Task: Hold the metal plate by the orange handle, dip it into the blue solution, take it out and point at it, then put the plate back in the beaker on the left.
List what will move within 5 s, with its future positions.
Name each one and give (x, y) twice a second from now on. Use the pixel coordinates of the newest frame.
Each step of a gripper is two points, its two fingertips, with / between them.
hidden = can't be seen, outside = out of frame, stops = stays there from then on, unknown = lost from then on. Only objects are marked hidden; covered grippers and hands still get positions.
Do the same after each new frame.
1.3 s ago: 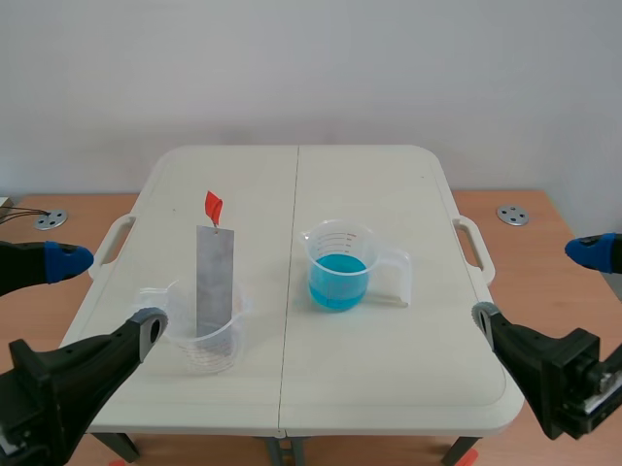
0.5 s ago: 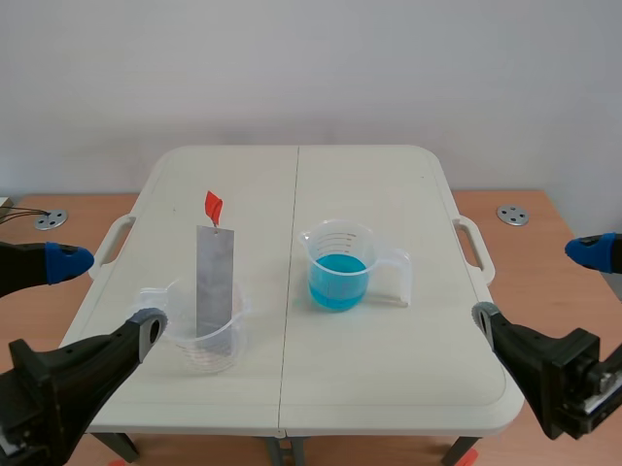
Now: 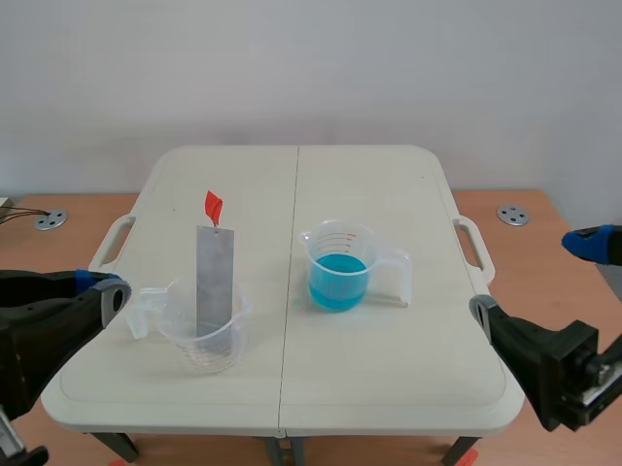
metal plate with orange handle: (215, 282) (215, 282) (215, 282) (215, 282) (215, 282) (215, 282) (212, 283) (202, 287) (188, 285) (178, 275) (168, 265)
robot's left gripper: (118, 292)/(118, 292) (48, 383)/(48, 383) outside outside stops
robot's right gripper: (492, 297)/(580, 244) (421, 253)/(501, 197) (330, 226)/(405, 182) (265, 220)/(335, 181) (201, 231)/(269, 191) (170, 226)/(241, 186) (188, 219)/(229, 196) (187, 222)/(193, 218) (170, 234)/(172, 232) (169, 234)/(171, 233) (150, 204)/(152, 202)

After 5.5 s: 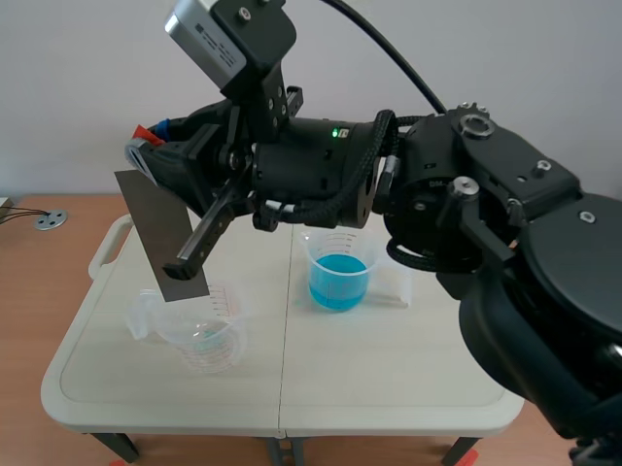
metal plate with orange handle: (162, 221) (184, 165) (231, 130) (291, 111) (351, 92) (368, 110) (370, 120) stops
robot's left gripper: outside outside outside outside (7, 298)/(7, 298) (143, 198)/(143, 198) (231, 215)/(231, 215) (283, 217)/(283, 217) (305, 202)/(305, 202) (307, 203)/(307, 203) (235, 241)/(235, 241)
robot's right gripper: (143, 148)/(146, 146) (167, 78)/(170, 76) (229, 32)/(232, 30) outside outside (391, 27)/(393, 25) stops

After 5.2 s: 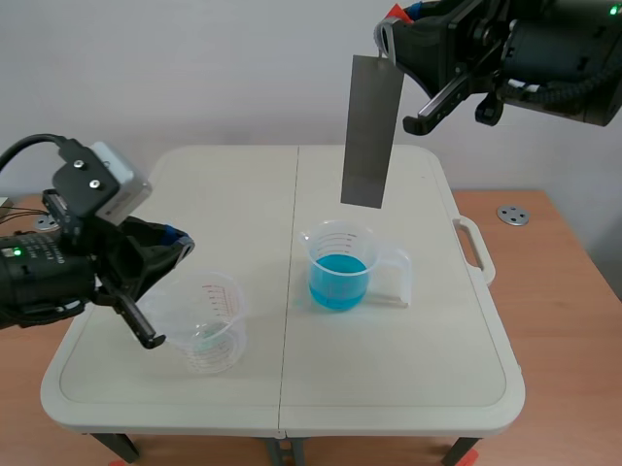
metal plate with orange handle: (371, 116) (371, 131) (370, 146) (362, 169) (362, 184) (355, 193) (345, 196) (329, 203) (336, 231) (339, 239) (340, 239)
robot's left gripper: (187, 244)/(187, 244) (38, 300)/(38, 300) outside outside stops
robot's right gripper: (391, 29)/(393, 27) (391, 28)/(393, 27) (374, 62)/(376, 60) (382, 97)/(384, 96) (367, 131)/(369, 130) (350, 143)/(352, 142) (346, 135)/(348, 134) (337, 141)/(339, 140) (345, 173)/(346, 172) (349, 190)/(351, 189) (349, 191)/(351, 190)

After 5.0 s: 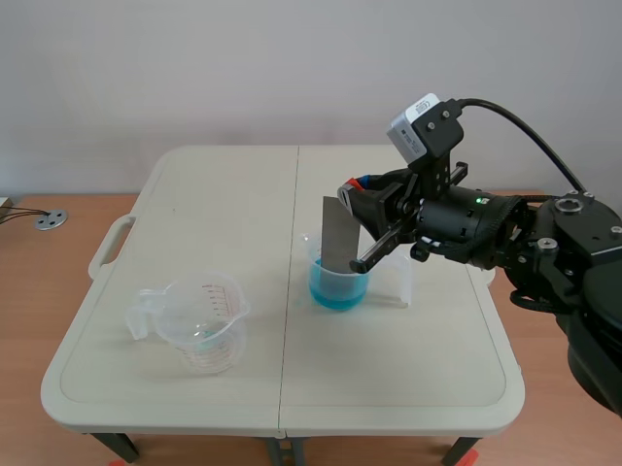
metal plate with orange handle: (340, 239) (340, 239) (340, 239) (340, 239) (338, 237) (342, 207) (352, 161) (341, 125) (338, 114) stops
robot's left gripper: outside outside outside outside outside outside outside outside (115, 195)/(115, 195) (229, 183)/(229, 183) (262, 209)/(262, 209)
robot's right gripper: (349, 191)/(351, 190) (349, 191)/(351, 190) (349, 191)/(351, 190) (349, 191)/(351, 190) (350, 187)/(351, 186) (369, 135)/(371, 134) (368, 88)/(369, 87) (361, 46)/(363, 44) (358, 31)/(360, 30) stops

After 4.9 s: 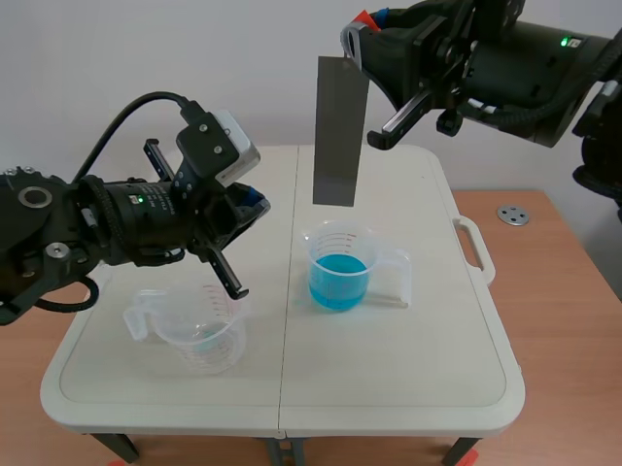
metal plate with orange handle: (340, 116) (341, 117) (342, 118) (342, 118) (339, 119) (336, 120) (294, 121) (224, 149) (165, 181) (142, 187) (139, 189)
robot's left gripper: (261, 206)/(261, 206) (265, 208)/(265, 208) (264, 209)/(264, 209) (257, 200)/(257, 200) (137, 216)/(137, 216) outside outside outside outside stops
robot's right gripper: (358, 32)/(360, 30) (358, 34)/(360, 32) (358, 34)/(360, 32) (358, 34)/(360, 32) (358, 35)/(360, 34) (348, 37)/(350, 36) (301, 35)/(303, 34) (221, 62)/(223, 61) (149, 90)/(152, 88) (121, 98)/(124, 96) (121, 100)/(123, 98)

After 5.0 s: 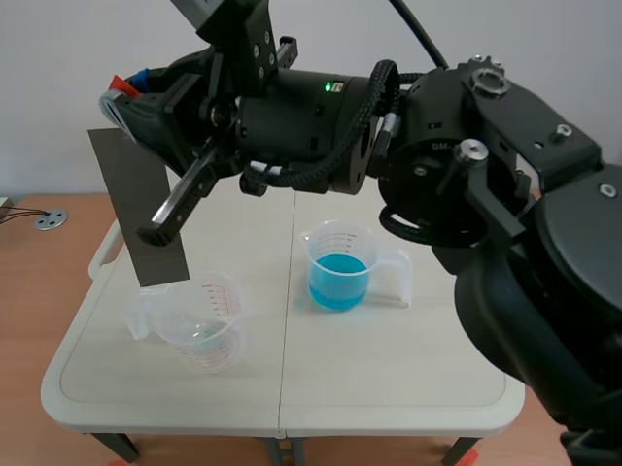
metal plate with orange handle: (139, 189) (157, 214) (176, 238) (193, 267) (194, 296) (197, 301) (200, 292) (202, 284) stops
robot's left gripper: outside outside outside outside outside outside outside outside outside outside/(40, 285) (59, 199)/(126, 268)
robot's right gripper: (121, 100)/(123, 98) (142, 135)/(144, 133) (162, 165)/(164, 163) (184, 201)/(186, 200) (177, 242)/(178, 240) (191, 246)/(192, 244) (169, 271)/(212, 225) (203, 247)/(266, 195) (304, 182)/(369, 139) (375, 198)/(452, 151) (391, 227)/(471, 176)

